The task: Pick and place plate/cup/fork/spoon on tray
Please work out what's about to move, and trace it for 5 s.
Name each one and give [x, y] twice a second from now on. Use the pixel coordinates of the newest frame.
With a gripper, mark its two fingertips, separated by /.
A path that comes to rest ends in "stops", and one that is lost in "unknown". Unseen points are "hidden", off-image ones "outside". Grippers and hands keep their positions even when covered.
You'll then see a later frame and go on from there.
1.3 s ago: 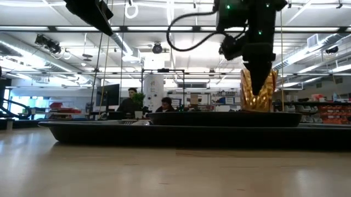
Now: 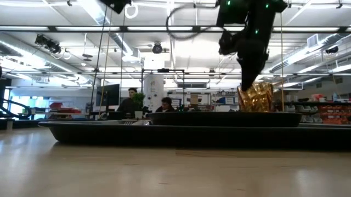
robot's left gripper: [131, 1]/[131, 1] [147, 31]/[147, 30] [150, 16]/[150, 15] [148, 9]/[147, 8] outside outside [122, 5]/[122, 5] [121, 5]/[121, 4] [101, 8]/[101, 8] [89, 9]/[88, 8] [92, 32]/[92, 31]
robot's right gripper: [245, 88]/[246, 89] [243, 49]/[243, 49] [222, 8]/[222, 10] [203, 5]/[204, 6] outside outside outside outside outside/[288, 0] [277, 22]/[276, 25] [279, 17]/[277, 20]

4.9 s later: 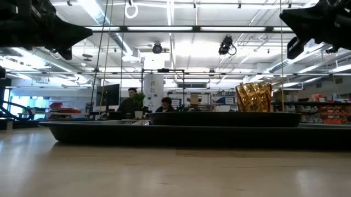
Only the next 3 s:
robot's left gripper: [92, 31]/[92, 31] [90, 38]/[90, 38] [81, 39]/[80, 38] [85, 42]/[84, 41] stops
robot's right gripper: [282, 13]/[280, 16] [275, 29]/[274, 31] [269, 48]/[268, 49] stops

